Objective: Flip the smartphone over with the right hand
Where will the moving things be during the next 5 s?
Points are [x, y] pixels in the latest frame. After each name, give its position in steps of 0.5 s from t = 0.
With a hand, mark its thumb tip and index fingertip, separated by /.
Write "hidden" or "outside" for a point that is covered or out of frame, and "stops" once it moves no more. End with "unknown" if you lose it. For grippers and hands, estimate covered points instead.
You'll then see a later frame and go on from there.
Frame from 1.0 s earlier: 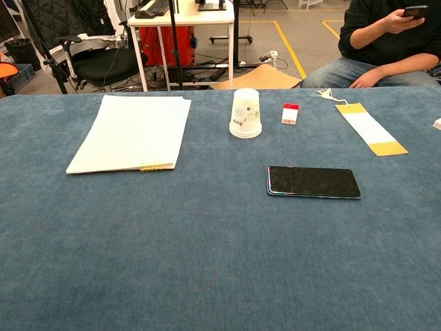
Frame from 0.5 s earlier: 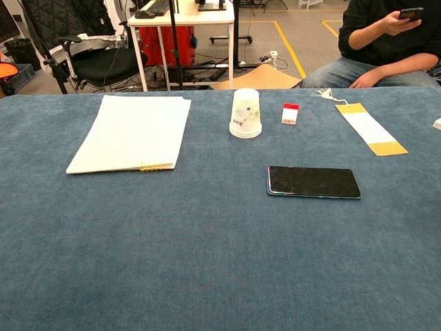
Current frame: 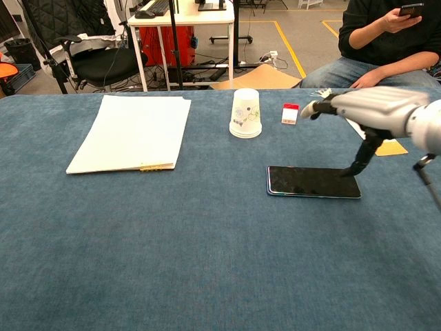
light blue smartphone: [313, 182] [313, 182] [313, 182] [315, 183] [315, 185] [287, 184] [243, 184] [223, 210] [237, 245] [260, 254] [260, 254]
black smartphone: [411, 11] [416, 1] [420, 1] [425, 5] [429, 22] [423, 48] [396, 78] hidden hidden hidden hidden
right robot hand: [341, 174]/[302, 115] [301, 195]/[271, 152] [291, 202]/[267, 165] [289, 204]/[270, 166] [284, 201]/[272, 165] [256, 188]/[249, 149] [216, 161]/[213, 129] [201, 166]/[213, 146] [216, 201]/[222, 181] [244, 190]/[233, 139] [309, 160]/[285, 84]
human hand on the left: [401, 10]/[410, 16] [404, 1]/[415, 6] [410, 1]/[420, 3] [415, 4]/[424, 9] [418, 20]/[427, 27] [412, 47]/[421, 51] [394, 73]/[392, 81] [381, 84]/[377, 88] [372, 85]/[368, 89] [372, 86]/[369, 90] [369, 81]/[365, 87]
human hand on the right: [360, 79]/[350, 88] [362, 78]/[352, 88] [366, 78]/[355, 88] [370, 81]/[361, 89] [373, 84]/[363, 90] [381, 85]/[371, 91] [405, 85]/[396, 92] [393, 84]/[383, 90] [397, 85]/[387, 91] [400, 85]/[390, 92] [401, 85]/[391, 92]

